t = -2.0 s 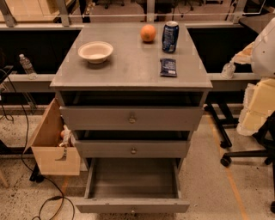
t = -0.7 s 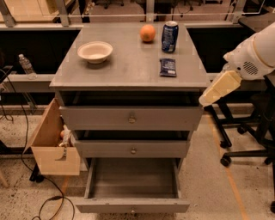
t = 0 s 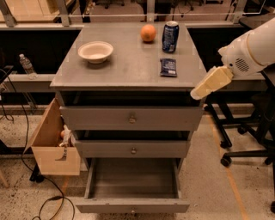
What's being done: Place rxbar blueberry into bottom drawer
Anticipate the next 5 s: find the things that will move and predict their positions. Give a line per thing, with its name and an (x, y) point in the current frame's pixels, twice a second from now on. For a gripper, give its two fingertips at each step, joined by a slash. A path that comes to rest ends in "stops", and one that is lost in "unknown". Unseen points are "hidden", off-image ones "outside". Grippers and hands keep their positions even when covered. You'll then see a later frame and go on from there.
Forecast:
robot gripper with yellow fingers: (193, 95)/(220, 52) (165, 85)/(196, 50) (147, 79)/(184, 49) (148, 76)/(184, 50) (153, 65)/(188, 46) (154, 59)/(190, 42) (153, 61)/(189, 43) (149, 65)/(184, 47) (144, 69)/(180, 51) (142, 71)/(177, 55) (148, 70)/(176, 56)

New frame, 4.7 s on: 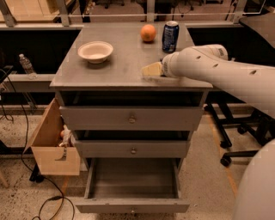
blue rxbar blueberry snack bar: (168, 67) (167, 67) (167, 66) (167, 64) (170, 56) (169, 52) (165, 55) (160, 63) (150, 83) (146, 107) (150, 123)
robot gripper with yellow fingers: (143, 71)/(177, 55) (150, 69)/(175, 57) (155, 66)/(171, 57) (160, 64)/(168, 58) (164, 56)/(169, 52) (164, 52)/(170, 45) (161, 56)/(168, 46) (156, 66)/(162, 54) (146, 87)/(150, 74) (142, 110)/(145, 96) (145, 127)/(147, 113)

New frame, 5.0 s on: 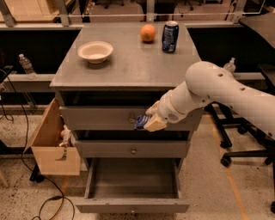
blue rxbar blueberry snack bar: (150, 123) (146, 130) (140, 143) (133, 160) (129, 168) (128, 171) (129, 171) (130, 175) (131, 178) (132, 181) (133, 182)
robot gripper with yellow fingers: (145, 127)/(147, 113) (142, 134)/(142, 120) (136, 148)/(136, 134) (130, 164)/(128, 150) (127, 173)/(125, 159) (126, 175)/(124, 162) (127, 176)/(125, 163) (128, 180)/(127, 167) (129, 183)/(128, 171) (129, 186)/(129, 174) (131, 186)/(130, 175)

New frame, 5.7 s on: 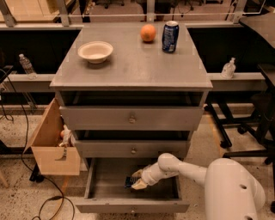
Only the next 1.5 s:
blue rxbar blueberry snack bar: (135, 182) (135, 182) (135, 188) (136, 194)
robot gripper with yellow fingers: (133, 186)/(132, 176) (132, 186)/(132, 175) (132, 189)/(132, 176) (132, 192)/(132, 177)

